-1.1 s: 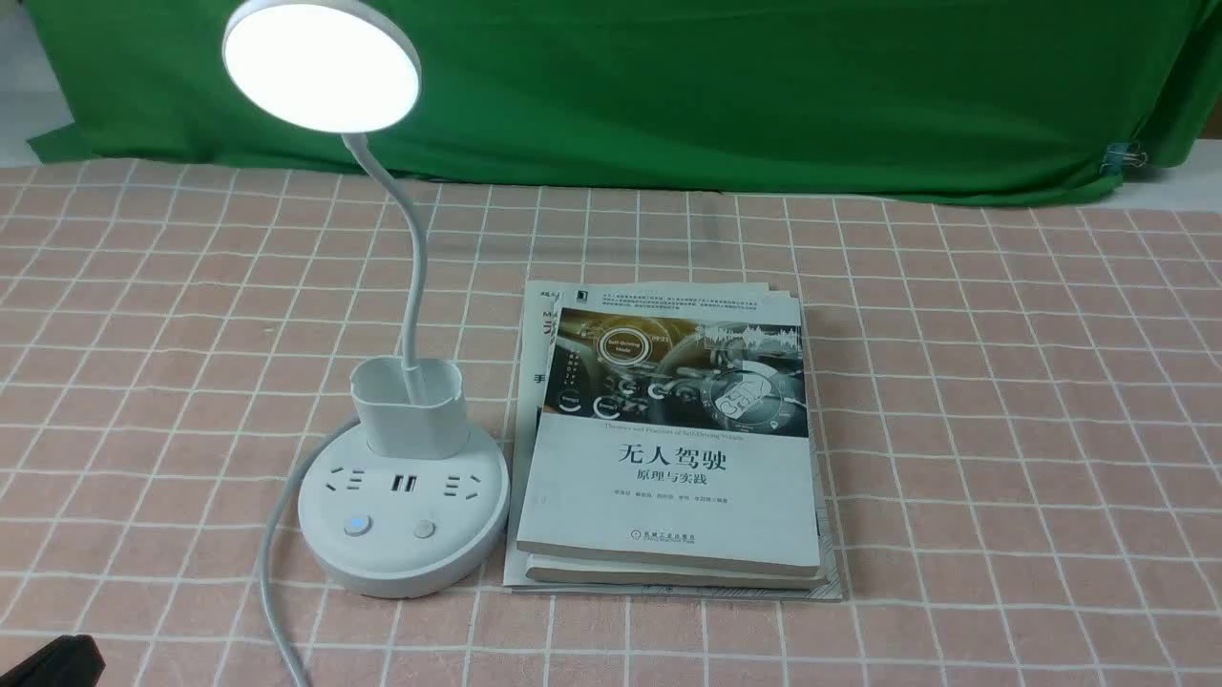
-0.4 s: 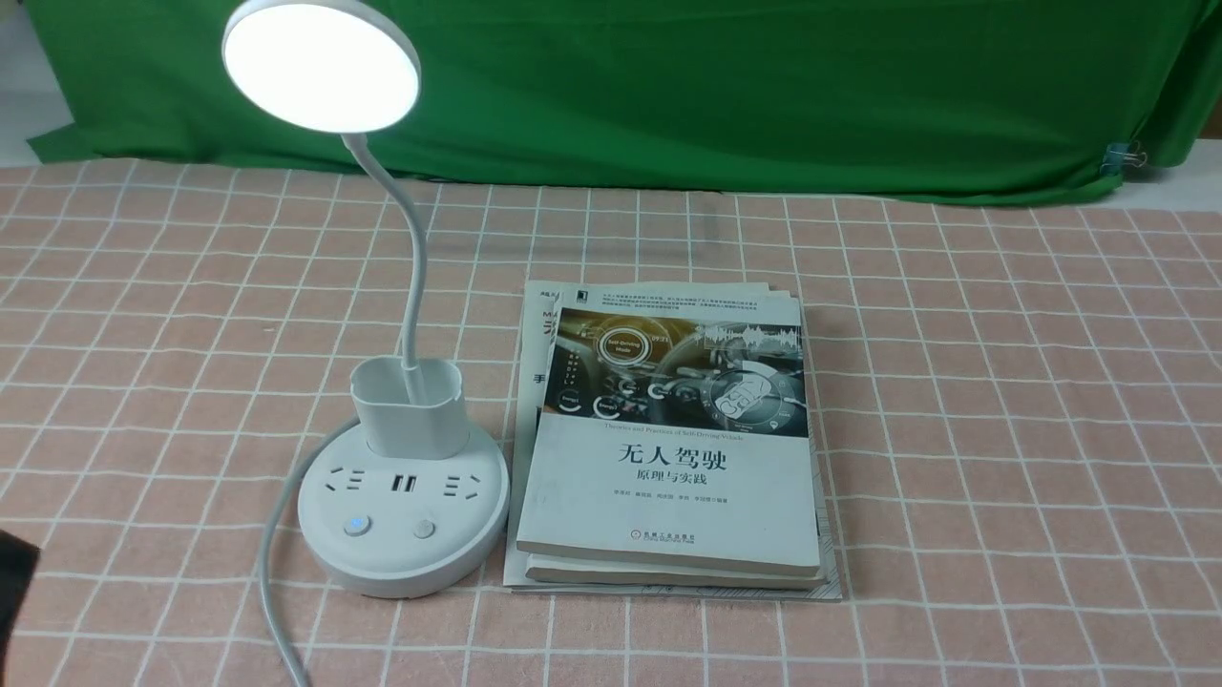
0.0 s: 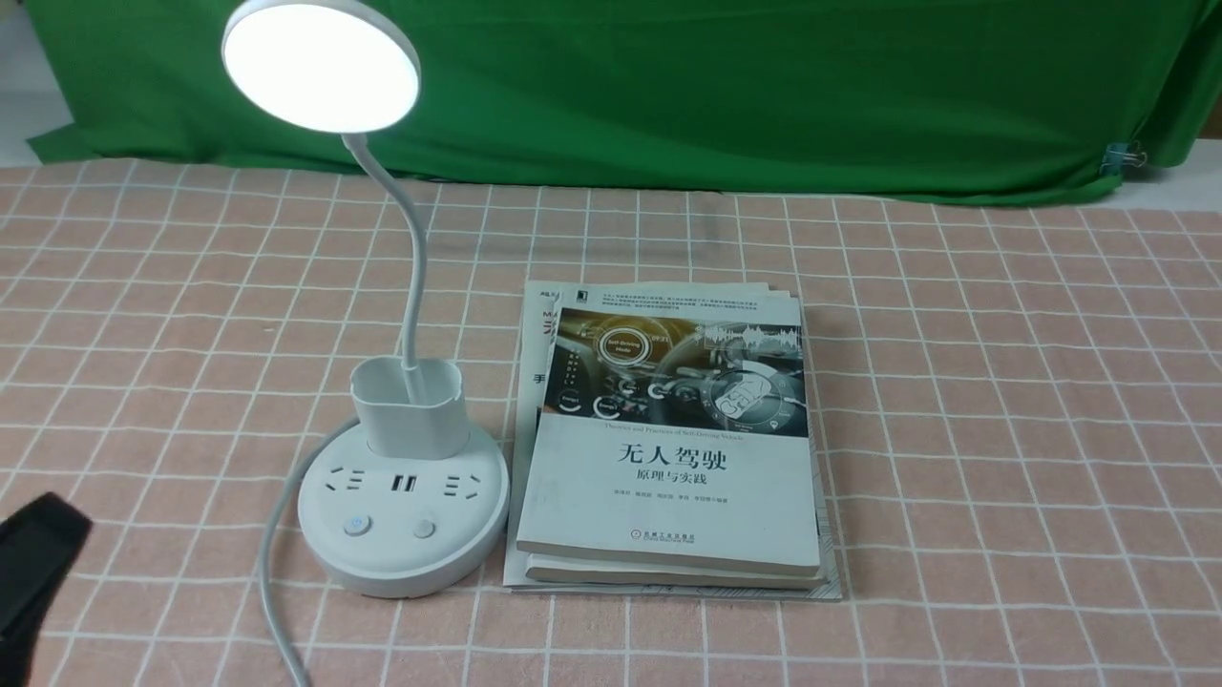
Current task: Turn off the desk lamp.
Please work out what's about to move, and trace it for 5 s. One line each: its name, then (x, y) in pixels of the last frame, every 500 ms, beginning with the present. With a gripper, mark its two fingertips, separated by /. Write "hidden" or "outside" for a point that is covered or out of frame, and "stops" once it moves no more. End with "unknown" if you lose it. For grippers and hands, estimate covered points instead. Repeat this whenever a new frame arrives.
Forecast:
robot's left gripper: (45, 491)/(46, 491) (281, 525)/(281, 525) (432, 492)/(433, 492) (448, 505)/(448, 505) (434, 463)/(435, 464) (431, 480)/(431, 480) (415, 467)/(416, 467) (321, 491)/(321, 492) (274, 534)/(275, 534) (108, 521)/(109, 521) (69, 616)/(70, 616)

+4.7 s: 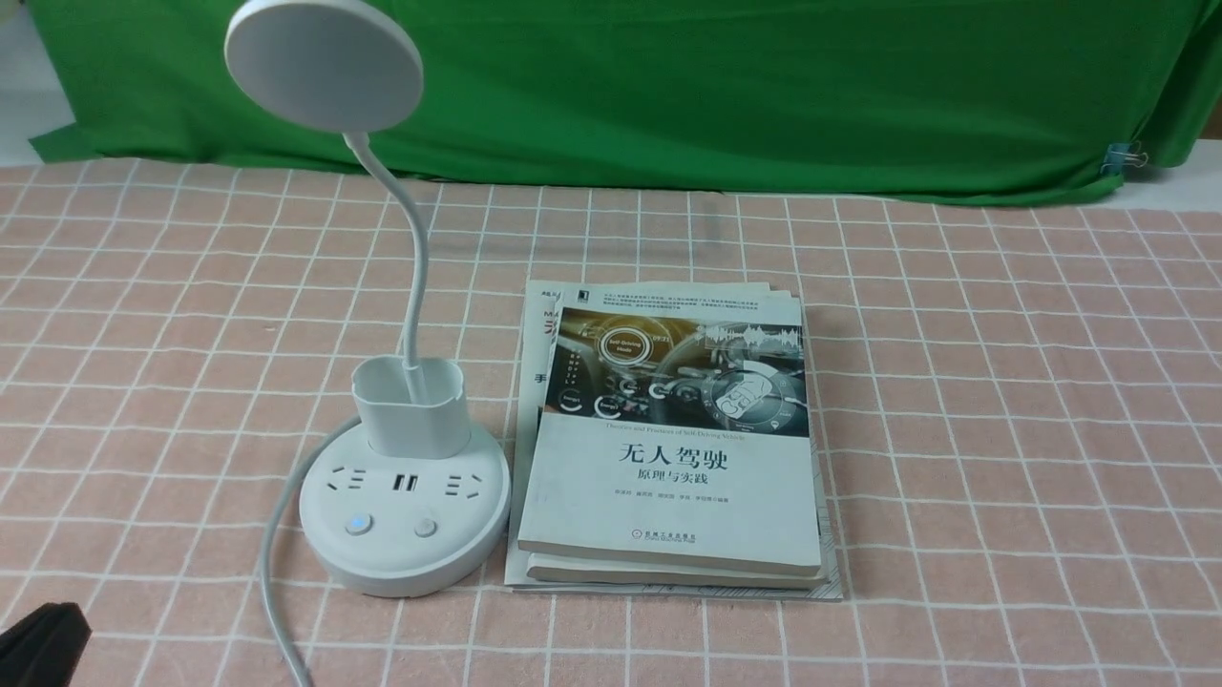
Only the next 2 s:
robot's left gripper: (72, 594)/(73, 594) (75, 626)/(76, 626) stops

